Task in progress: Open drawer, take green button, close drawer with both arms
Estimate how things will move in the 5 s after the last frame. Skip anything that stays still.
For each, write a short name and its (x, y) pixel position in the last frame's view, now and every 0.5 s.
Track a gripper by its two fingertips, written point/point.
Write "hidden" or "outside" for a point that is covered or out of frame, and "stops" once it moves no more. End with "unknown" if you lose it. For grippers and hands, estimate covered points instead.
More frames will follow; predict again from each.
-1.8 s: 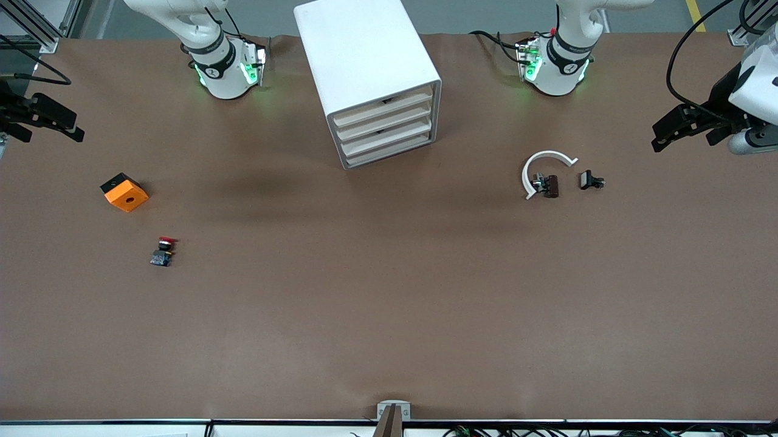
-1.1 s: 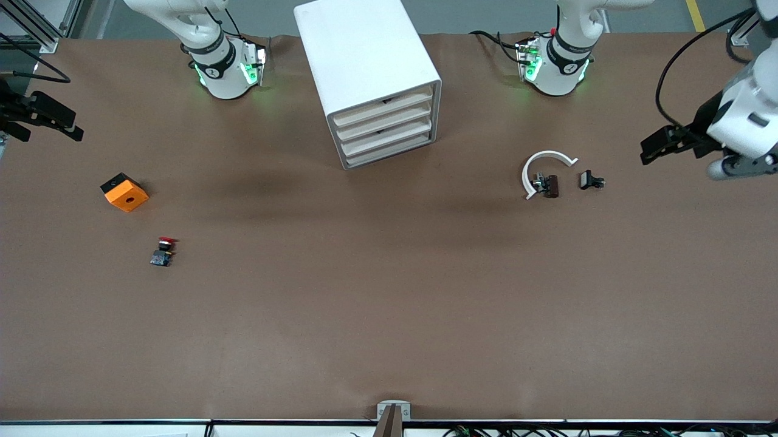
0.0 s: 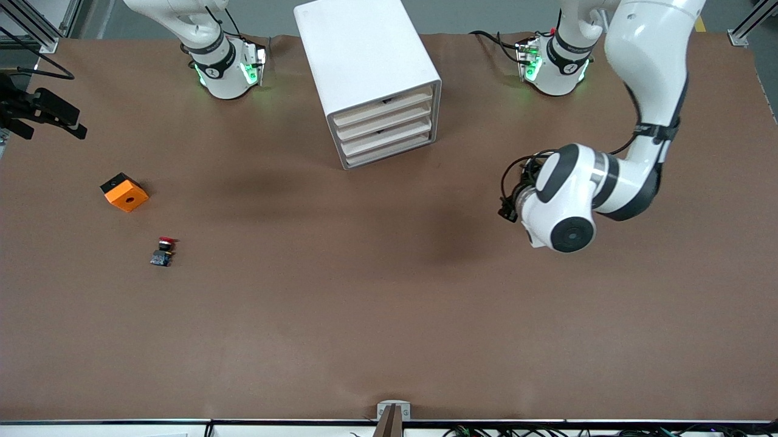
white bottom drawer: (378, 121) (378, 121) (378, 121) (378, 121) (378, 121) (381, 128) (387, 141) (393, 155) (396, 161) stops
robot's left gripper: (504, 198)/(523, 168) (468, 193)/(472, 162) (437, 178)/(435, 153) (413, 161)/(411, 144) (399, 144)/(397, 130) (396, 136)/(396, 133) (407, 162)/(407, 159) (415, 185)/(415, 182) (420, 208)/(417, 188) (460, 247)/(455, 219) (531, 258)/(531, 217)
robot's right gripper: (34, 135)/(83, 135) (34, 134)/(83, 134) (33, 134)/(83, 134) (34, 133)/(83, 133) (34, 133)/(83, 132) (32, 132)/(81, 132) (31, 134)/(81, 134) (46, 176)/(90, 178) (83, 173)/(123, 184) (219, 165)/(254, 187) (328, 166)/(360, 186)

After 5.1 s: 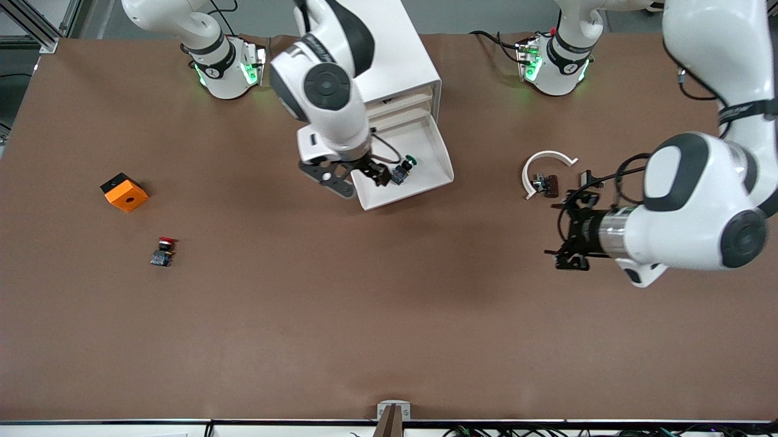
green push button: (402, 170) (402, 170) (402, 170) (402, 170) (402, 170) (402, 171) (397, 181) (336, 195) (247, 218) (193, 237) (195, 248)
robot's left gripper: (549, 250)/(555, 209) (578, 231)/(605, 198) (568, 229)/(598, 200) (544, 222)/(576, 199) (539, 208)/(577, 194) (538, 206)/(576, 192) (531, 208)/(568, 195) (498, 222)/(533, 213) (458, 228)/(489, 218) (431, 214)/(460, 202) (403, 191)/(431, 178)
robot's right gripper: (347, 163)/(378, 182) (374, 168)/(403, 184) (378, 171)/(407, 186) (381, 171)/(408, 187) (387, 168)/(411, 183) (393, 173)/(405, 181) (381, 182)/(394, 191) (322, 200)/(338, 208) (233, 227)/(250, 230) (180, 245)/(196, 247) (185, 256)/(199, 259)

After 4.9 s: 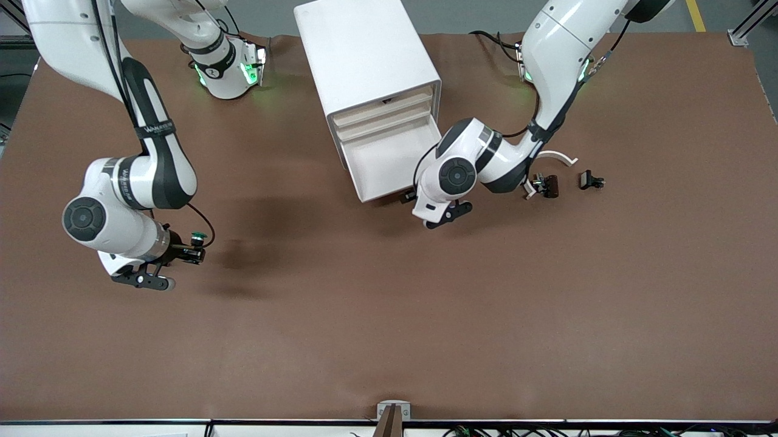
white bottom drawer: (393, 154) (381, 129) (378, 122) stops
robot's left gripper: (407, 195)/(435, 182) (388, 173)/(415, 159) (379, 157)/(404, 142) (378, 157)/(402, 141) (412, 207)/(438, 189) (492, 241)/(523, 220) (566, 254)/(607, 234) (653, 225)/(709, 207) (703, 198)/(763, 184) (704, 164)/(761, 155) (678, 138)/(732, 132)
robot's right gripper: (184, 255)/(199, 258) (182, 260)/(195, 263) (183, 263)/(196, 265) (185, 262)/(198, 265) (178, 261)/(202, 265) (154, 250)/(187, 256) (116, 223)/(153, 230) (80, 191)/(121, 197) (62, 171)/(105, 174) (55, 172)/(101, 174) (31, 157)/(80, 160)

